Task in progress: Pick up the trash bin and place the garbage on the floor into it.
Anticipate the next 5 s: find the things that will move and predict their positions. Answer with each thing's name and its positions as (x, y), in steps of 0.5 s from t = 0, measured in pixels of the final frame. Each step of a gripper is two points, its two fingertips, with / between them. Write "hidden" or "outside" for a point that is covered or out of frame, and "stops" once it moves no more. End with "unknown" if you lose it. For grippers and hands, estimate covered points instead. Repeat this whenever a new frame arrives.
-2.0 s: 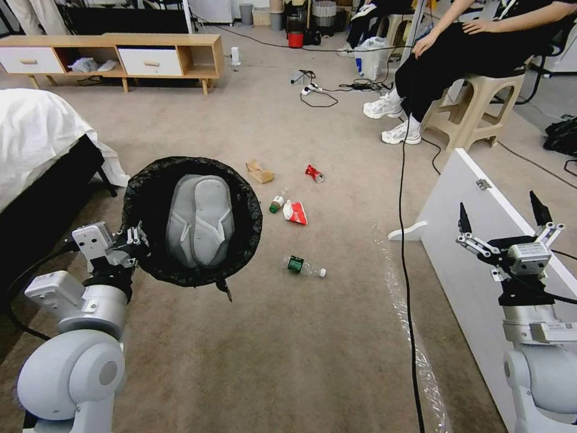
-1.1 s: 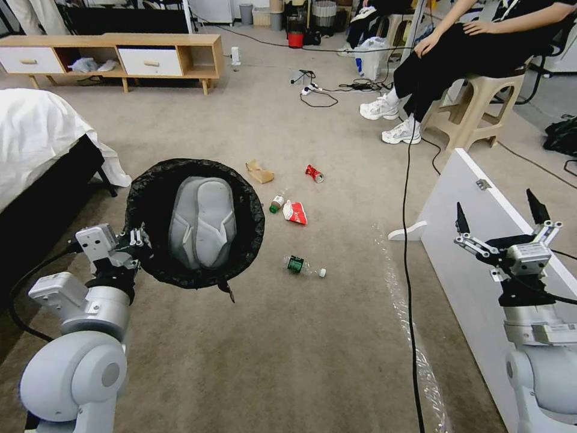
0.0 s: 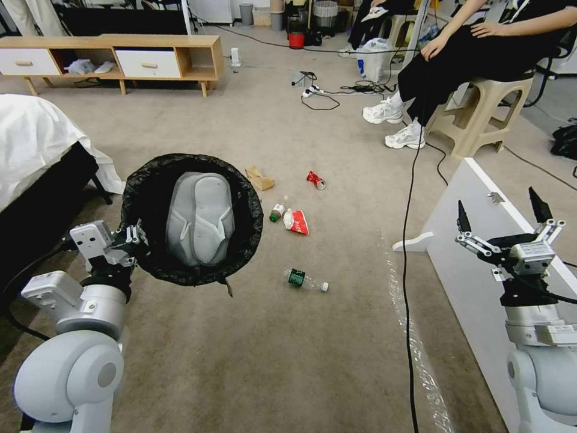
trash bin with black liner: (192, 220) (193, 220) (193, 219) (193, 219) (193, 219) (193, 220) (192, 220) (191, 224) (191, 229) stops
clear plastic bottle with green label: (306, 280) (305, 293) (308, 325) (310, 349) (311, 370) (314, 392) (315, 401) stops
crushed red and white paper cup: (297, 221) (296, 230) (298, 251) (299, 266) (300, 279) (301, 292) (301, 298) stops
robot's left gripper: (136, 214)/(138, 213) (136, 214)/(139, 213) (136, 213)/(139, 212) (136, 213)/(138, 212) (136, 213)/(138, 212) (136, 214)/(138, 213) (135, 214)/(137, 213) (136, 216)/(139, 216) (138, 225)/(140, 224) (138, 226)/(141, 225) (141, 229)/(143, 229)
robot's right gripper: (530, 192)/(462, 205) (530, 193)/(461, 205) (528, 193)/(460, 205) (528, 193)/(460, 205) (528, 193)/(460, 205) (529, 192)/(460, 204) (485, 202)/(430, 218) (407, 244)/(374, 269) (383, 297)/(356, 324) (372, 325)/(350, 353) (361, 336)/(341, 368)

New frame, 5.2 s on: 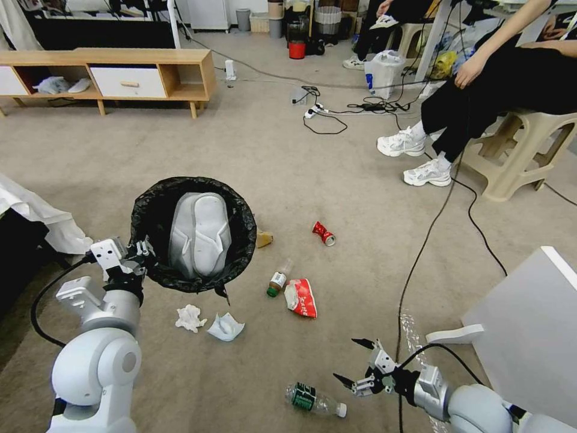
trash bin with black liner: (194, 235) (195, 235) (204, 235) (214, 236) (219, 237) stops
clear plastic bottle with green label: (315, 401) (315, 401) (315, 401) (315, 401) (315, 401) (315, 401) (315, 401) (314, 401) (312, 393) (311, 385) (318, 351)
robot's left gripper: (142, 231)/(145, 230) (145, 231)/(147, 230) (156, 231)/(158, 230) (168, 230)/(170, 230) (171, 232)/(173, 231) (172, 233)/(174, 233) stops
robot's right gripper: (353, 341)/(336, 375) (346, 353)/(331, 390) (341, 357)/(329, 395) (322, 360)/(313, 400) (316, 374)/(313, 417) (320, 379)/(318, 420) (321, 377)/(318, 417) (323, 376)/(320, 414) (318, 382)/(315, 408) (315, 384)/(315, 393) (317, 362)/(316, 369)

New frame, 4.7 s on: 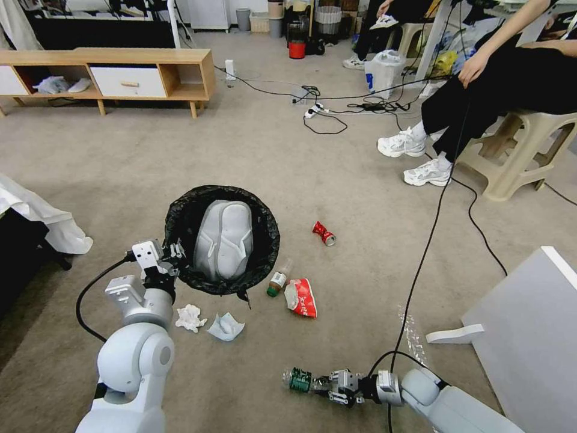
trash bin with black liner: (223, 240) (220, 242) (218, 243) (221, 247) (233, 252) (245, 257) (261, 251) (276, 245) (282, 243) (281, 243) (277, 244)
clear plastic bottle with green label: (310, 382) (323, 331) (335, 279) (334, 242) (313, 228) (292, 214) (283, 218) (275, 223) (271, 225) (283, 254) (290, 275)
robot's left gripper: (175, 234)/(177, 233) (174, 236)/(176, 235) (170, 238)/(173, 237) (170, 242)/(172, 242) (177, 246)/(179, 245) (201, 247)/(203, 247) (236, 237)/(238, 237) (242, 233)/(244, 233) (240, 233)/(242, 232) (238, 233)/(239, 233) (235, 234)/(237, 233)
robot's right gripper: (315, 380)/(314, 388) (326, 334)/(324, 341) (344, 282)/(340, 289) (344, 232)/(339, 240) (331, 218)/(326, 227) (301, 224)/(297, 235) (286, 220)/(282, 231) (283, 229)/(279, 239) (280, 233)/(275, 246) (289, 224)/(274, 258) (300, 214)/(281, 257)

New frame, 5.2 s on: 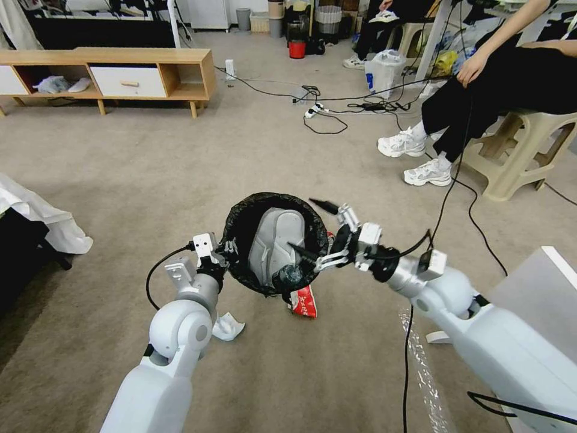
trash bin with black liner: (275, 244) (255, 238) (236, 233) (217, 224) (212, 218) (210, 218) (213, 220) (215, 221) stops
clear plastic bottle with green label: (289, 276) (271, 268) (253, 260) (237, 254) (234, 250) (233, 250) (235, 253) (237, 254) stops
robot's left gripper: (234, 234)/(236, 234) (224, 235)/(225, 234) (193, 230)/(195, 230) (167, 219)/(168, 219) (165, 216)/(167, 215) (162, 216)/(163, 215) (165, 218)/(167, 218) (167, 219)/(169, 218) stops
robot's right gripper: (307, 207)/(286, 251) (340, 179)/(315, 223) (364, 164)/(333, 198) (355, 190)/(324, 210) (337, 236)/(309, 250) (333, 279)/(304, 286) (332, 293)/(305, 299) (318, 290)/(291, 295) (310, 292)/(284, 297) (310, 290)/(290, 293) (304, 292)/(298, 293)

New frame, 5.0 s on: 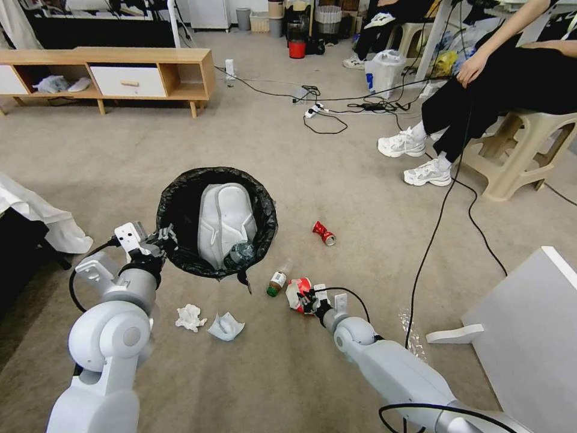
crushed red and white paper cup: (301, 296) (303, 294) (304, 295) (303, 294) (300, 301) (296, 311) (295, 311) (294, 312) (297, 309) (300, 306) (305, 300)
robot's right gripper: (304, 292)/(298, 293) (302, 291)/(302, 291) (306, 288)/(306, 288) (311, 292)/(303, 293) (308, 285)/(287, 290) (311, 285)/(287, 291) (311, 288)/(286, 294) (306, 290)/(281, 295) (301, 292)/(288, 295) (294, 291)/(293, 292) (295, 291)/(295, 291)

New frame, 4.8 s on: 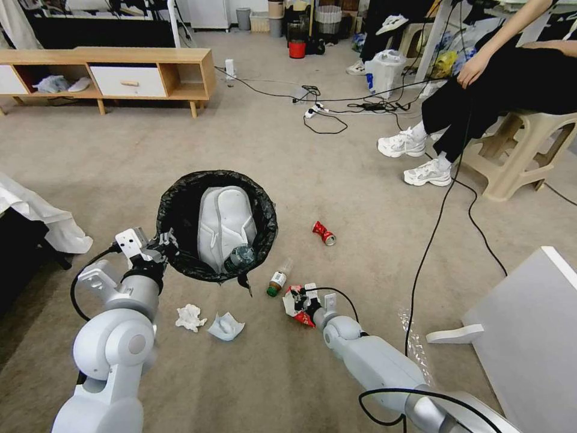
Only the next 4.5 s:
trash bin with black liner: (217, 226) (216, 226) (225, 230) (241, 250) (257, 267) (275, 271) (294, 275) (288, 272) (283, 269) (280, 269)
clear plastic bottle with green label: (239, 258) (238, 258) (247, 262) (263, 274) (278, 285) (292, 289) (308, 292) (304, 290) (301, 289) (299, 289)
crushed red and white paper cup: (299, 306) (313, 290) (365, 244) (360, 201) (345, 172) (299, 196) (286, 220) (282, 236) (276, 252) (266, 270)
robot's left gripper: (169, 225)/(171, 224) (168, 225)/(170, 224) (177, 227)/(179, 226) (187, 248)/(189, 247) (210, 260)/(212, 259) (229, 259)/(230, 258) (247, 259)/(248, 258) (242, 257)/(243, 256) (239, 256)/(240, 256) (236, 257)/(238, 256)
robot's right gripper: (293, 291)/(293, 291) (306, 275)/(306, 275) (358, 232)/(358, 232) (386, 164)/(386, 164) (343, 152)/(343, 152) (296, 179)/(296, 179) (284, 206)/(284, 206) (277, 232)/(277, 232) (279, 228)/(277, 233) (287, 216)/(273, 235)

